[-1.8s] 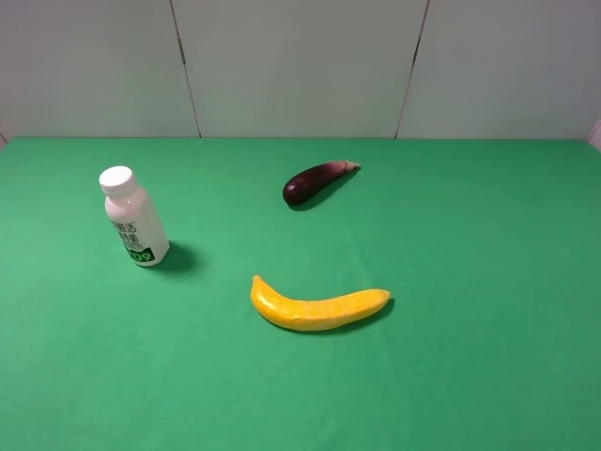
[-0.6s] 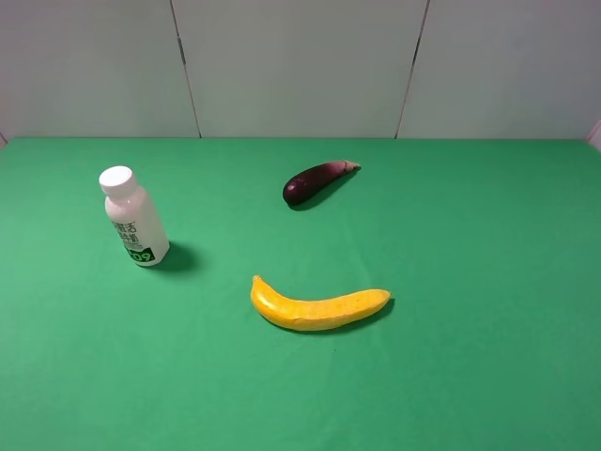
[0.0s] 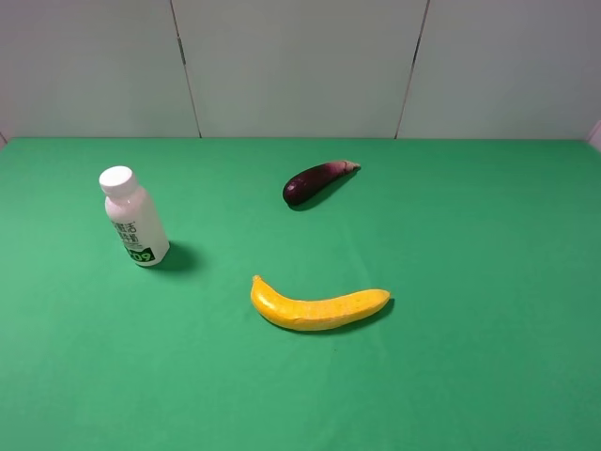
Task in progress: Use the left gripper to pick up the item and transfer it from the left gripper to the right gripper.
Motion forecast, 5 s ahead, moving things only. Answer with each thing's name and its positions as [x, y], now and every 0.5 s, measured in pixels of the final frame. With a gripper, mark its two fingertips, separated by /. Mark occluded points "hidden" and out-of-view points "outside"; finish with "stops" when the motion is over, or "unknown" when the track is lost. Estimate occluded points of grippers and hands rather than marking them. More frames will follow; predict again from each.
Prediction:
left gripper: outside outside outside outside [67, 193]/[144, 199] [80, 203]/[153, 212] [95, 213]/[164, 225] [100, 210]/[160, 224] [106, 210]/[155, 224] [110, 213]/[148, 224] [109, 213]/[142, 222]

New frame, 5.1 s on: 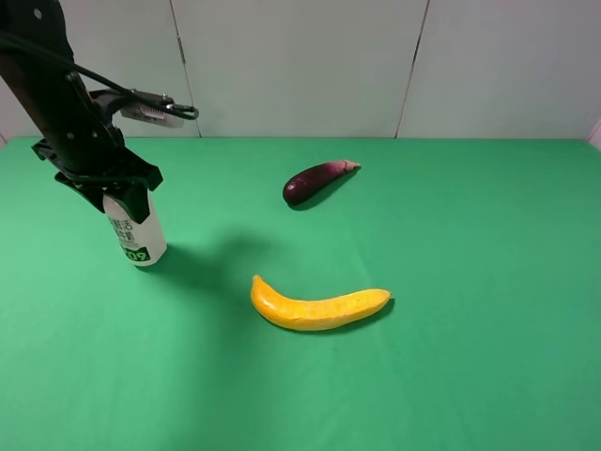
white plastic bottle: [131, 215] [116, 182] [127, 160] [183, 146] [235, 134] [284, 151] [341, 181] [356, 190] stops
left gripper: [108, 212]/[141, 221] [90, 178]/[126, 185] [100, 157]/[137, 157] [156, 145]/[189, 131] [206, 135]/[234, 110] [254, 154]/[281, 125] [307, 180]/[338, 157] [321, 188]/[354, 166] stops
right gripper: outside outside outside outside outside outside outside [544, 265]/[599, 209] [490, 231]/[556, 175] [405, 231]/[466, 167] [364, 235]/[423, 169]

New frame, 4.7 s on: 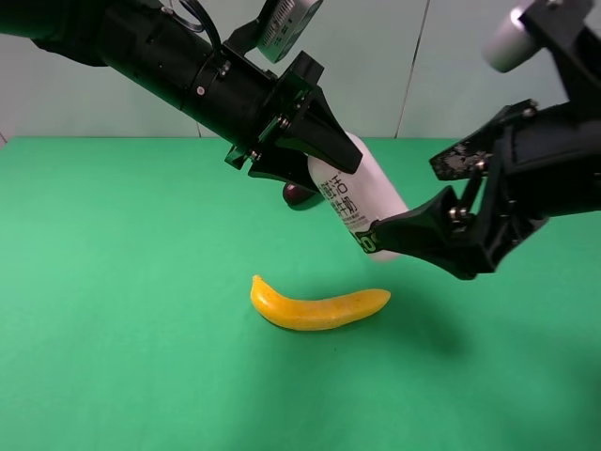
left gripper: [322, 189]/[355, 167] [323, 187]/[356, 165] [325, 185]/[357, 162] [326, 183]/[359, 160] [327, 183]/[360, 159] [325, 184]/[358, 161] [324, 184]/[357, 162] [318, 187]/[367, 155] [312, 188]/[374, 149] [307, 181]/[368, 140] [245, 161]/[304, 127]
right gripper: [374, 234]/[432, 166] [359, 236]/[418, 171] [343, 238]/[405, 176] [328, 240]/[391, 180] [329, 243]/[386, 190] [335, 238]/[378, 198] [338, 236]/[375, 202] [339, 238]/[375, 204] stops

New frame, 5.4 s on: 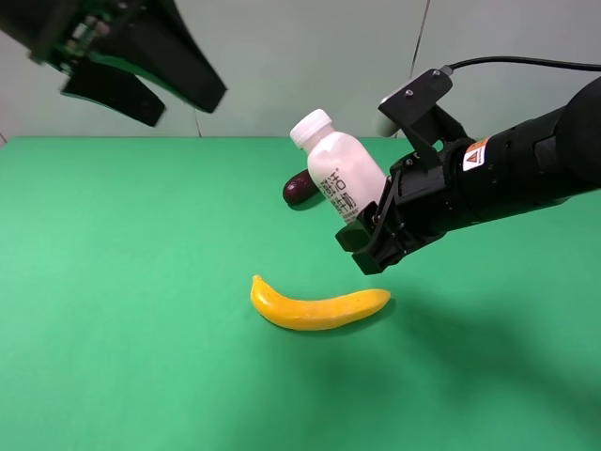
white plastic bottle: [347, 188] [347, 187] [347, 187] [348, 187] [348, 186] [349, 185] [353, 196] [401, 201] [443, 190] [444, 199] [442, 215]
left gripper: [159, 120]/[216, 105] [39, 77]/[117, 84] outside outside outside outside outside outside outside outside outside
right gripper: [337, 239]/[375, 204] [337, 238]/[375, 203] [337, 238]/[375, 203] [337, 238]/[375, 203] [337, 237]/[374, 203] [336, 237]/[374, 203] [341, 249]/[379, 215] [383, 251]/[420, 220] [421, 233]/[459, 208] [425, 237]/[465, 215] [427, 251]/[466, 229]

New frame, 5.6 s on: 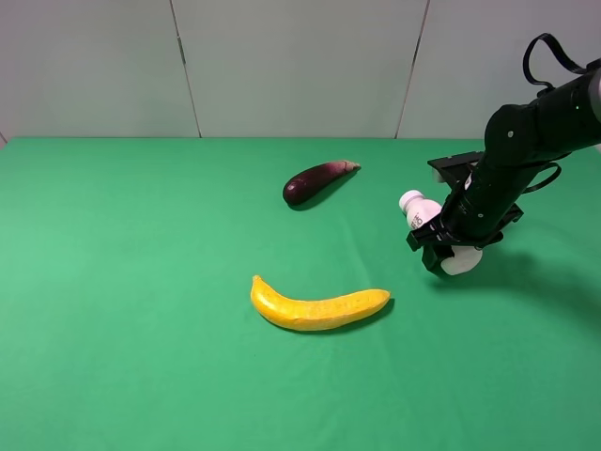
right gripper: [429, 267]/[467, 244] [418, 267]/[479, 242] [416, 267]/[482, 241] [423, 238]/[481, 221] [447, 193]/[513, 177] [470, 166]/[544, 149] outside outside outside outside outside

